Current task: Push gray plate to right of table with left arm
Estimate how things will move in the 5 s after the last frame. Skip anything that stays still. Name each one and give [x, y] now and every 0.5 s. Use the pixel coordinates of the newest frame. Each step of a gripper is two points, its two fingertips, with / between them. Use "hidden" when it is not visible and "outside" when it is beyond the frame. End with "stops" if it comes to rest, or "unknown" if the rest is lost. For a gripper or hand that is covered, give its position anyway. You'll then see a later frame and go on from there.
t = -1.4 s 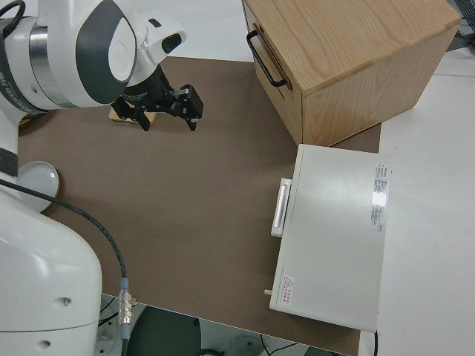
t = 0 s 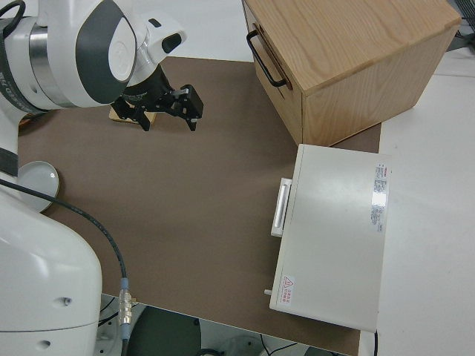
gray plate: [33, 188] [33, 188] [33, 188] [33, 188] [33, 188] [34, 188] [37, 189] [49, 190] [66, 193] [96, 198] [126, 203]
left gripper: outside outside [12, 182]/[11, 189] [17, 184]/[15, 190] [19, 185]/[18, 191] [19, 186]/[19, 192] [18, 186]/[18, 191] [30, 188]/[29, 192] [47, 190]/[45, 194] [75, 196]/[74, 200] [103, 201]/[102, 205]

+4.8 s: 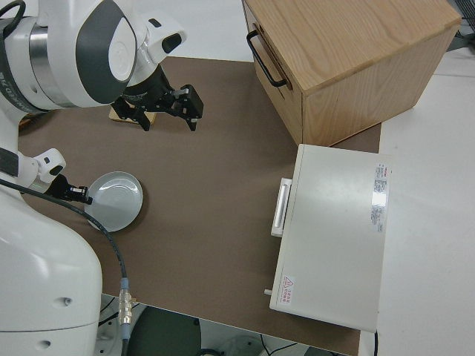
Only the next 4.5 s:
gray plate: [114, 202] [143, 205] [173, 208] [182, 209] [187, 210] stops
left gripper: [92, 200]/[91, 203] [121, 204]/[119, 208] [149, 209]/[148, 213] [159, 208]/[157, 211] [165, 206]/[162, 207] [134, 191]/[122, 192] [96, 174]/[74, 175] [76, 165]/[49, 165] outside outside

